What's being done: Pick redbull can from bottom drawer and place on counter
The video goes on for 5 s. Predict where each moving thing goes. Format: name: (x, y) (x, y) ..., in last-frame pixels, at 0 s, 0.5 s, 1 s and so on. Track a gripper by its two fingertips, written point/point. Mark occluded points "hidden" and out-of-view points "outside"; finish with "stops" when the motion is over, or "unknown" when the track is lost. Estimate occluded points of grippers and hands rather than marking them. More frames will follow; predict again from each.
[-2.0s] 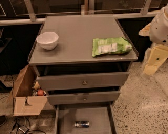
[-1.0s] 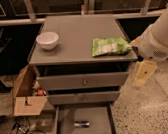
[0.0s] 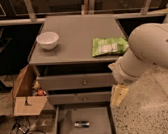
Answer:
robot gripper: (109, 66)/(114, 107) (101, 76)/(104, 115) (91, 87)/(92, 124) (91, 90)/(92, 126) (90, 99)/(90, 133) (89, 102)/(90, 133) (90, 102)/(92, 133) (91, 100)/(94, 128) (90, 100)/(93, 129) (88, 103)/(90, 129) (87, 105)/(90, 131)

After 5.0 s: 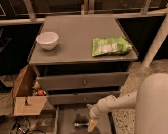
robot gripper: (87, 105)/(90, 131) (86, 109)/(88, 133) (85, 111)/(87, 133) (85, 113)/(87, 133) (84, 114)/(86, 133) (84, 115)/(85, 133) (85, 115)/(86, 133) (86, 116)/(87, 133) (86, 118)/(87, 133) (85, 122)/(86, 132) (85, 123)/(85, 131)

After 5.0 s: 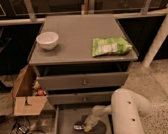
silver and blue Red Bull can: (81, 127) (82, 126) (82, 126) (84, 127) (84, 125) (85, 123) (85, 122) (85, 120) (85, 115) (84, 110) (84, 108)
robot gripper: (85, 123)/(85, 131) (85, 122)/(86, 130) (86, 121)/(86, 130) (88, 122)/(89, 131) (88, 120)/(89, 130) (89, 118)/(90, 128) (90, 116)/(91, 127) (90, 114)/(91, 125) (89, 109)/(90, 120) (88, 104)/(90, 115) (88, 103)/(90, 114)

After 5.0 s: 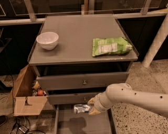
silver and blue Red Bull can: (84, 108) (83, 104) (80, 99) (79, 97) (78, 94) (74, 88) (72, 86) (72, 79) (72, 72) (71, 65) (68, 57)
robot gripper: (88, 103)/(90, 114) (87, 98)/(88, 110) (84, 93)/(86, 105) (83, 90)/(85, 102) (82, 87)/(84, 99) (78, 81)/(81, 93) (76, 79)/(79, 91) (76, 71)/(79, 84) (76, 64)/(79, 77) (75, 56)/(79, 70) (72, 49)/(76, 62)

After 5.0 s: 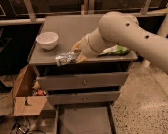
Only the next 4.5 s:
silver and blue Red Bull can: (68, 57) (66, 53) (66, 52) (66, 46) (68, 45) (71, 45) (75, 46) stops
robot gripper: (72, 49)/(76, 62) (70, 45)/(74, 58) (70, 43)/(75, 56) (70, 38)/(75, 50) (72, 37)/(76, 49) (75, 38)/(79, 49) (78, 39)/(81, 50) (78, 39)/(81, 50) stops

